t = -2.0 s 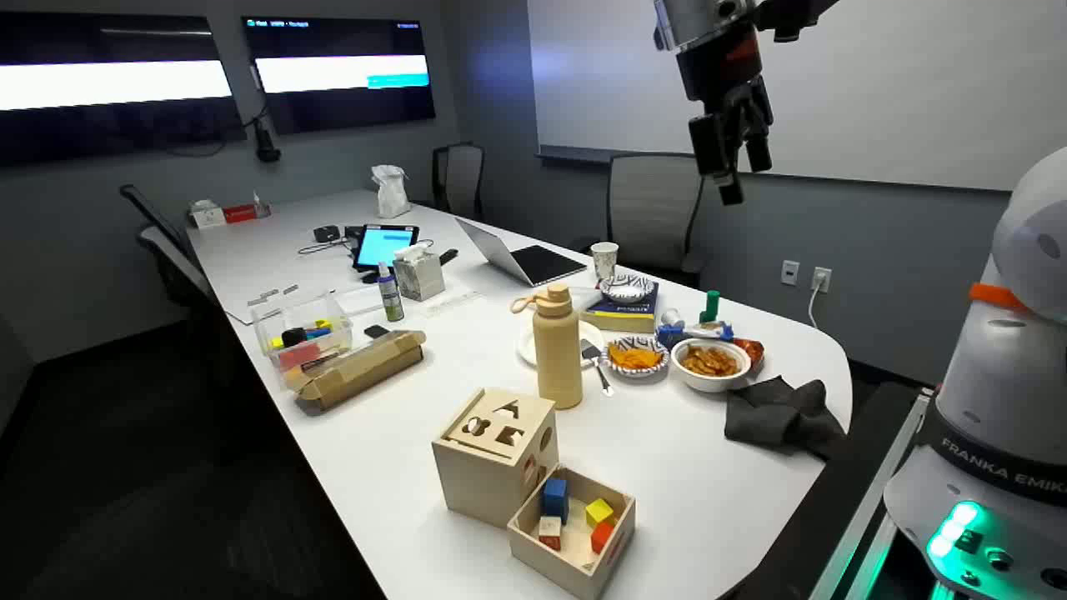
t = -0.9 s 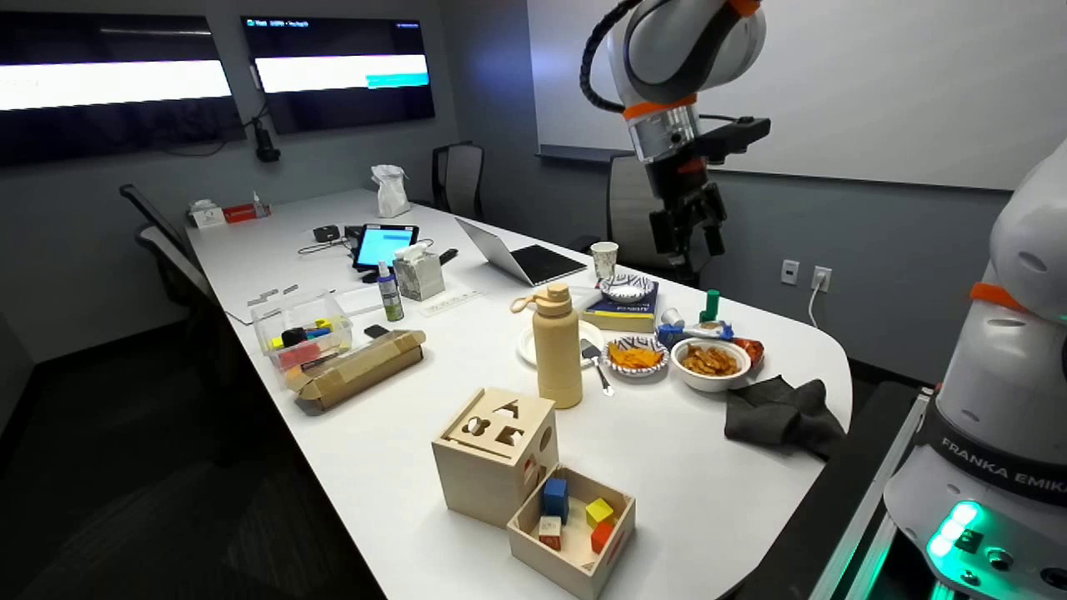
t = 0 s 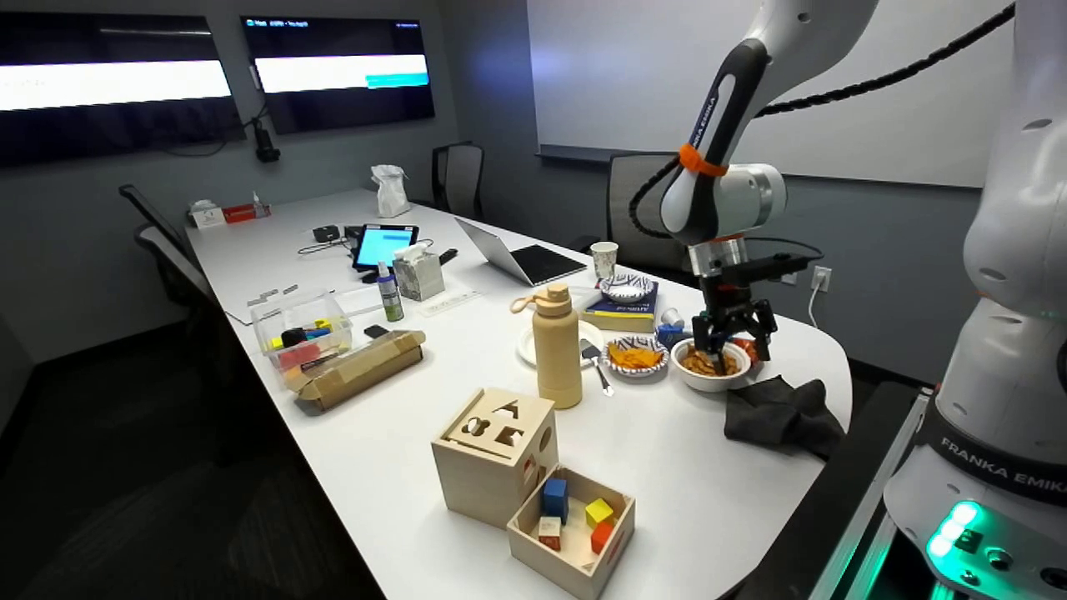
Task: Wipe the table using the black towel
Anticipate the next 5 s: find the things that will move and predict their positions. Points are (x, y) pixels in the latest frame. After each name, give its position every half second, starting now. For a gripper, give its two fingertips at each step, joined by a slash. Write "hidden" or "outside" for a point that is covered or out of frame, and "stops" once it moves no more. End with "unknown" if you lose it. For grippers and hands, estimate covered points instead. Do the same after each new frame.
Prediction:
black towel: (782, 417) (782, 417) (782, 418) (782, 421) (772, 427) (714, 438) (686, 440) (660, 443) (634, 445) (666, 436) (663, 430)
gripper: (763, 361)/(724, 375) (786, 385)/(743, 395) (797, 407)/(753, 414) (788, 424)/(762, 428) (763, 429)/(759, 429) (703, 433)/(700, 434) (656, 434)/(654, 436) (631, 433)/(630, 434) (640, 451)/(639, 453) (676, 446)/(675, 447) (663, 432)/(662, 433)

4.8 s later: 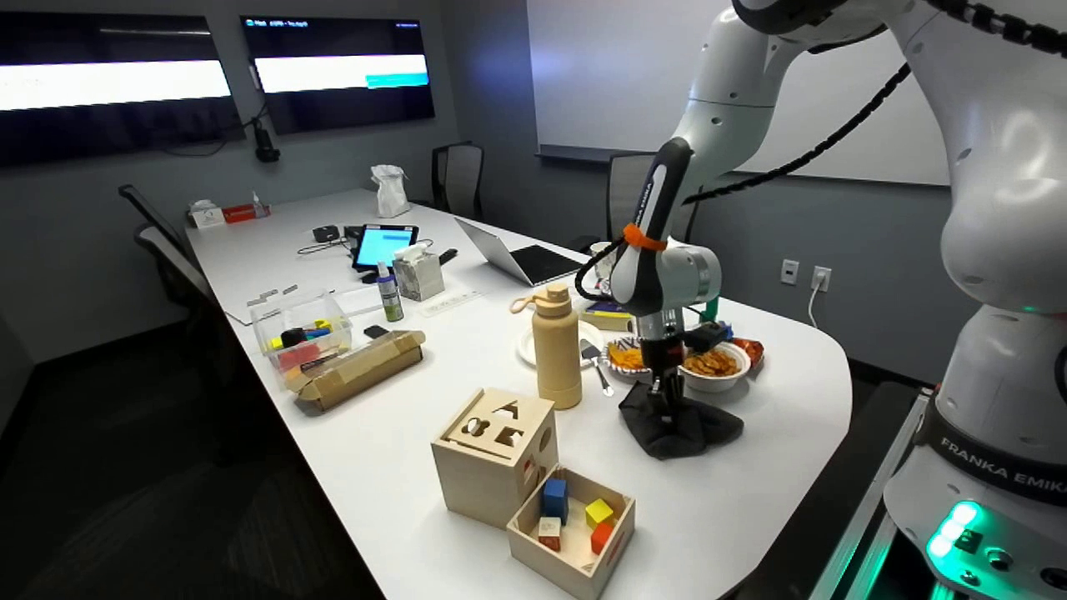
black towel: (677, 423) (642, 439) (656, 436) (672, 432) (689, 428) (656, 447) (694, 454) (728, 448) (713, 436) (679, 459) (715, 480)
gripper: (673, 432)/(672, 433) (642, 446)/(642, 447) (657, 478)/(657, 479) (689, 464)/(688, 466) (681, 438)/(679, 439) (649, 454)/(648, 455) (682, 487)/(682, 488) (731, 462)/(730, 463) (700, 431)/(698, 432) (672, 465)/(671, 466) (711, 502)/(710, 502)

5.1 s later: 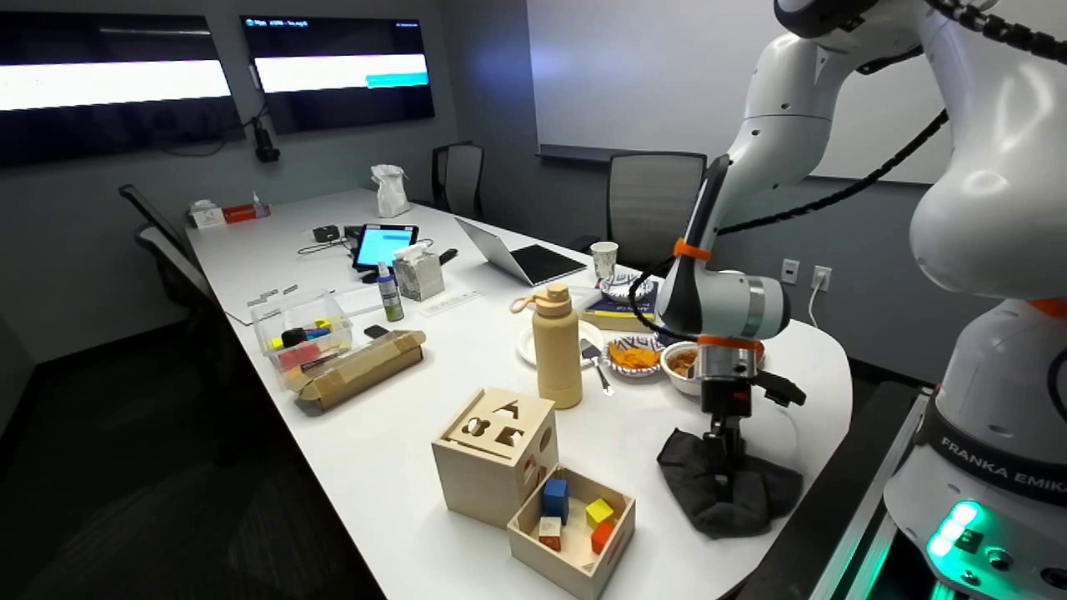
black towel: (729, 483) (758, 452) (719, 431) (664, 423) (644, 437) (673, 462) (733, 462) (716, 453) (714, 443) (736, 433) (759, 423)
gripper: (727, 502)/(725, 502) (755, 465)/(753, 465) (704, 426)/(702, 427) (639, 413)/(638, 414) (636, 433)/(635, 434) (670, 468)/(669, 469) (727, 471)/(726, 472) (714, 443)/(712, 444) (684, 465)/(683, 466) (725, 476)/(724, 477) (746, 419)/(744, 420)

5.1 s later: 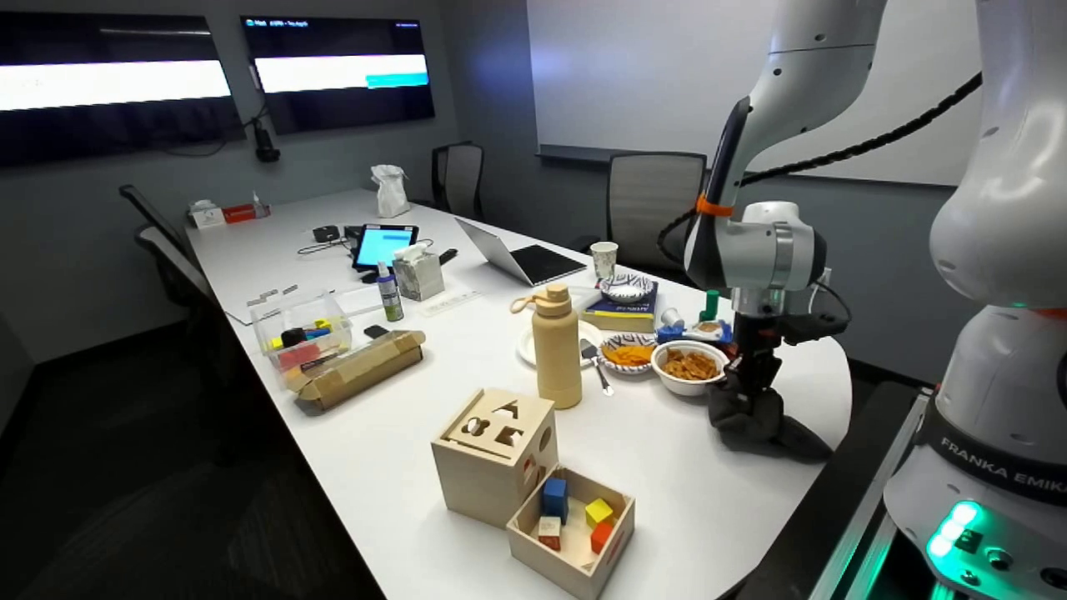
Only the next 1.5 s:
black towel: (762, 422) (776, 402) (764, 412) (764, 412)
gripper: (749, 412)/(747, 413) (766, 388)/(762, 389) (773, 377)/(748, 384) (767, 365)/(733, 374)

